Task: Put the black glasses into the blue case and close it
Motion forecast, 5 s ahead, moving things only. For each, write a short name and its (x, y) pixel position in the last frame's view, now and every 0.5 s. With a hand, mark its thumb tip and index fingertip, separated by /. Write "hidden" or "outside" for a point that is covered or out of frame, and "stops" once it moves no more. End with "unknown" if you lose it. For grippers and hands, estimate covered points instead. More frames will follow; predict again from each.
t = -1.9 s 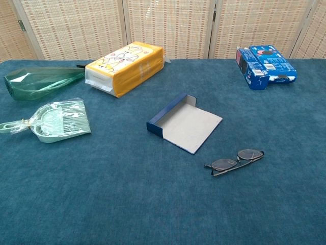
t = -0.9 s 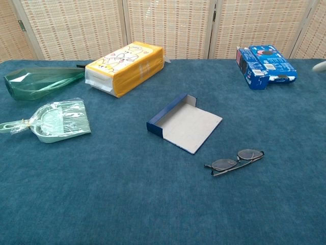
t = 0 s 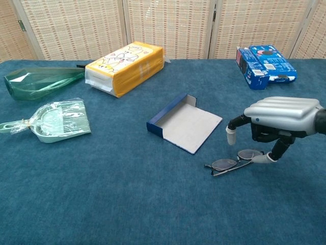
black glasses: (235, 162) (235, 162) (235, 161) (228, 146) (211, 123) (193, 120) (185, 123) (185, 122) (177, 117) stops
right robot hand: (252, 160)/(232, 144) (242, 164)/(225, 153) (239, 161)/(232, 156) (230, 144)/(229, 141) (214, 120)/(213, 118) (196, 114)/(184, 105) (195, 119)/(166, 91) (189, 121)/(157, 88) (178, 118)/(146, 88) (176, 115)/(148, 89) (185, 112)/(156, 80)

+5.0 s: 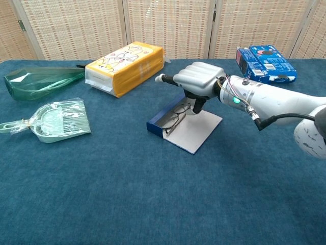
black glasses: (176, 118) (176, 118) (176, 118) (176, 118) (174, 118) (167, 116) (168, 117) (189, 129) (214, 142) hidden hidden
blue glasses case: (184, 123) (184, 123) (184, 123) (184, 123) (182, 123) (171, 118) (170, 119) (190, 130) (211, 140) (196, 139) (188, 139)
right robot hand: (185, 112)/(156, 80) (184, 115)/(154, 81) (213, 126)/(193, 106) (215, 129)/(195, 110) (213, 129)/(191, 111) (201, 121)/(188, 112) (199, 121)/(194, 119) (216, 124)/(212, 123) (228, 120)/(224, 122) (202, 120)/(199, 122) (185, 120)/(158, 97)

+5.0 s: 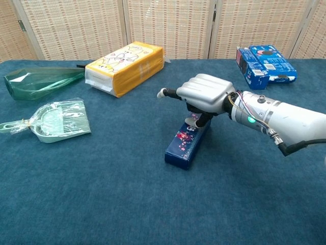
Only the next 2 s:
right robot hand: (185, 120)/(158, 97) (209, 128)/(174, 96) (206, 138)/(169, 111) (207, 135)/(169, 104) (208, 133)/(169, 99)

